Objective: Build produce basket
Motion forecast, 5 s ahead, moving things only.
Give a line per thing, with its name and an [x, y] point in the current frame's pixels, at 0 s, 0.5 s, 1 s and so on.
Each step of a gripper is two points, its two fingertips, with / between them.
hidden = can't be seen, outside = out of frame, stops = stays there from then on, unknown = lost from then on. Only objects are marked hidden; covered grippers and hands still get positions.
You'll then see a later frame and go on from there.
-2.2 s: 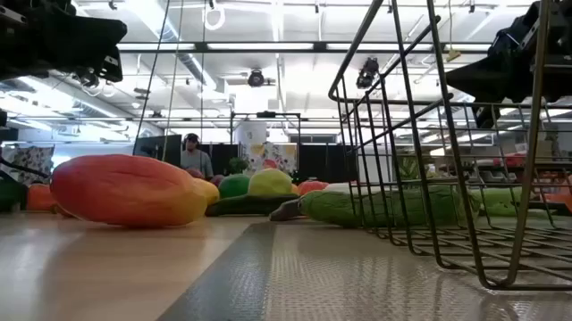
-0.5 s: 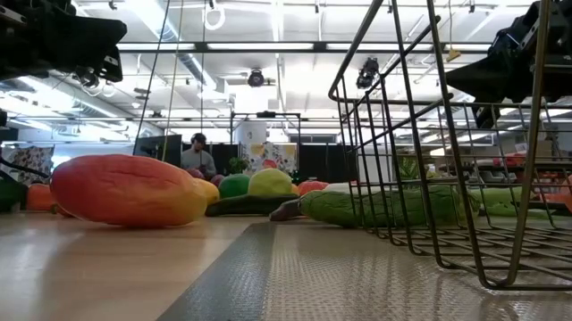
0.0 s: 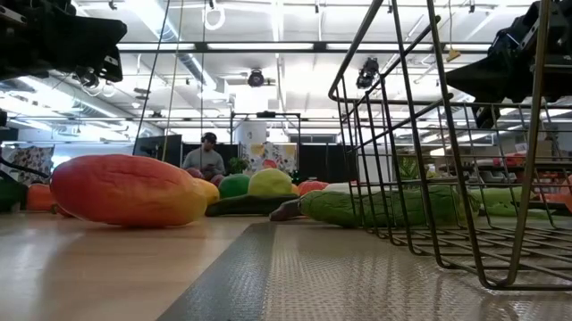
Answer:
robot's left gripper: [126, 31]/[123, 29] [128, 27]/[125, 25] outside outside outside outside [187, 24]/outside outside outside [208, 86]/[213, 64] [239, 168]/[245, 161]
robot's right gripper: [442, 79]/[442, 81] [442, 79]/[442, 81] [442, 79]/[442, 81] [437, 41]/[437, 42] [381, 9]/[381, 10] outside [297, 5]/[298, 6] [290, 16]/[290, 21] [310, 56]/[313, 66] [335, 78]/[340, 93] [386, 48]/[392, 65]

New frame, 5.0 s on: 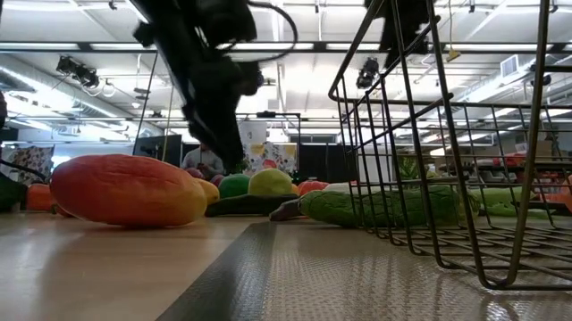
dark green cucumber: [254, 205] [254, 205] [262, 186] [285, 128] hidden hidden hidden [565, 216] stops
robot's left gripper: [239, 168]/[245, 161] [246, 208]/[251, 204] [250, 203]/[253, 199] [309, 53]/[312, 41] outside outside [399, 28]/outside outside outside outside outside
robot's right gripper: [386, 48]/[392, 65] [418, 24]/[426, 41] [428, 27]/[436, 43] [456, 38]/[465, 50] [470, 28]/[490, 40] [487, 13]/[506, 28] [490, 6]/[502, 23] [462, 40]/[471, 53] [428, 92]/[441, 98] [442, 136]/[452, 137] [446, 151]/[458, 153]

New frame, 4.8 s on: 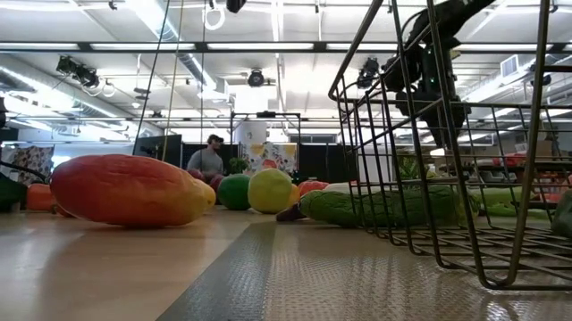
robot's left gripper: outside outside outside outside outside outside outside outside outside [280, 6]/outside outside
robot's right gripper: [445, 147]/[455, 148] [451, 161]/[464, 162] [453, 170]/[469, 172] [455, 182]/[472, 182] [450, 192]/[469, 188] [443, 197]/[463, 193] [442, 205]/[464, 199] [454, 208]/[474, 203] [465, 203]/[473, 201] [459, 150]/[469, 152] [438, 43]/[443, 61]

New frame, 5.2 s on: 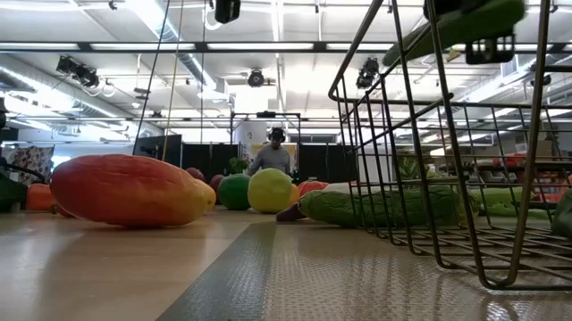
green cucumber: [456, 31] [499, 33] [505, 79] [502, 137] [498, 195] [502, 209] stops
wire basket: [463, 147] [463, 147] [463, 147] [463, 147] [463, 147] [468, 144] [473, 141] stops
robot's left gripper: outside [277, 9]/outside [278, 7]/outside [287, 21]/outside [288, 25]/[296, 1] [287, 25]/[295, 3] stops
robot's right gripper: [475, 8]/[476, 33] outside outside outside outside outside outside outside outside outside outside

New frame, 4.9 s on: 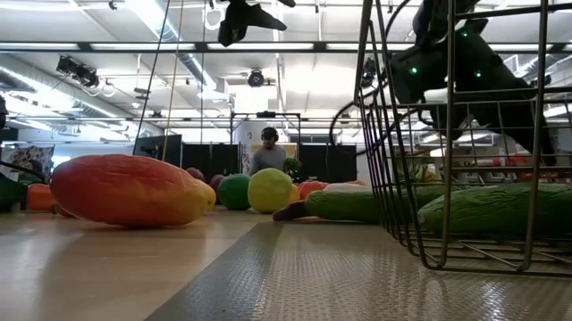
small orange pumpkin: hidden hidden hidden hidden hidden hidden [506, 72] [526, 9] [565, 18] hidden hidden
robot's left gripper: [285, 28]/[293, 5] [285, 28]/[293, 5] [285, 28]/[293, 5] [282, 28]/[289, 5] [280, 30]/[287, 7] [279, 32]/[287, 10] [263, 55]/[273, 37] [270, 75]/[281, 60] [279, 102]/[275, 89] [297, 150]/[287, 143] [320, 146]/[312, 140]
robot's right gripper: [567, 160]/[568, 159] outside outside outside outside [564, 145]/outside [447, 30]/[470, 49] outside outside outside outside

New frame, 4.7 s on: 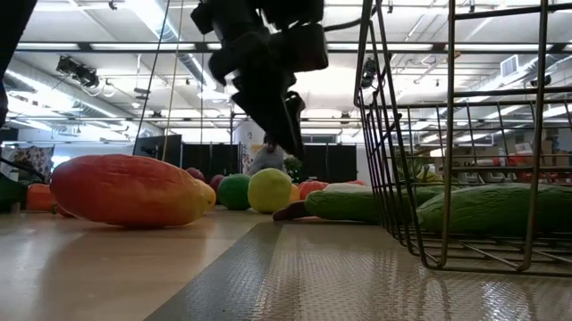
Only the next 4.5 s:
robot's left gripper: [305, 155]/[296, 148] [317, 148]/[311, 140] [303, 152]/[299, 142] [303, 152]/[301, 142] [303, 151]/[302, 141] [307, 149]/[307, 139] [320, 144]/[314, 138] [327, 178]/[317, 176] [340, 190]/[326, 193] [338, 201]/[331, 204]

